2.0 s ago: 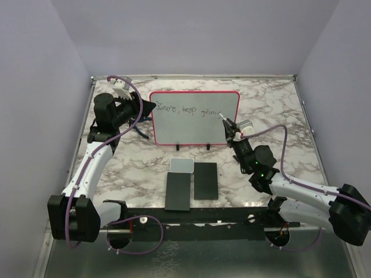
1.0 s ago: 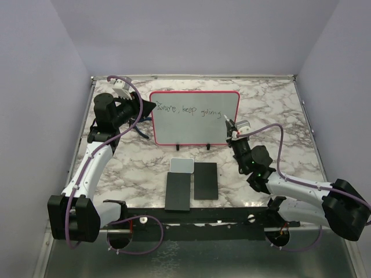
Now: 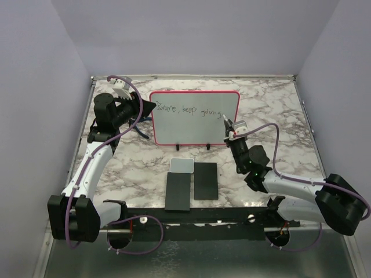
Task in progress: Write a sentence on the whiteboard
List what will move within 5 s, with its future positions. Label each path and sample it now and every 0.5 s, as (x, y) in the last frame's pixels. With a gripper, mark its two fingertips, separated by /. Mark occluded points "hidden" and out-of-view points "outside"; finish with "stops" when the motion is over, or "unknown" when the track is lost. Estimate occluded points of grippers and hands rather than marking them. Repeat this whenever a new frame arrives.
white marker pen: (228, 123) (236, 120) (243, 119) hidden hidden hidden hidden hidden hidden hidden hidden
robot's left gripper: (153, 103)/(156, 103) (147, 101)/(158, 103) (130, 105)/(148, 108) (166, 122)/(183, 132) (222, 150)/(230, 170) (233, 153)/(237, 173) (239, 149)/(240, 164) (240, 152)/(240, 163) (238, 154)/(239, 165) (236, 159)/(237, 167) (236, 162)/(239, 173)
robot's right gripper: (226, 119)/(228, 119) (234, 120)/(236, 119) (243, 116)/(245, 116) (255, 120)/(257, 120) (269, 123)/(270, 123) (271, 121)/(273, 122) (276, 119)/(278, 119) stops

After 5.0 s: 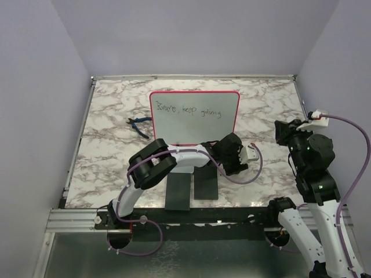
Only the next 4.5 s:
white marker pen: hidden hidden hidden hidden (260, 128) (236, 138) (227, 148) (224, 152) stops
black marker cap: hidden hidden hidden hidden (223, 158) (206, 151) (205, 157) (208, 160) stops
robot's left gripper: (236, 162)/(238, 173) (237, 161)/(240, 169) (237, 162)/(238, 165) (232, 167)/(233, 168) (220, 162)/(221, 163) (202, 153)/(203, 154) (203, 159)/(204, 160) (207, 162)/(208, 163) stops
robot's right gripper: (278, 121)/(280, 121) (279, 121)/(281, 122) (280, 122)/(282, 122) (278, 123)/(280, 123) (263, 124)/(264, 124) (236, 136)/(237, 136) (231, 144)/(231, 143) (229, 146)/(229, 145) stops

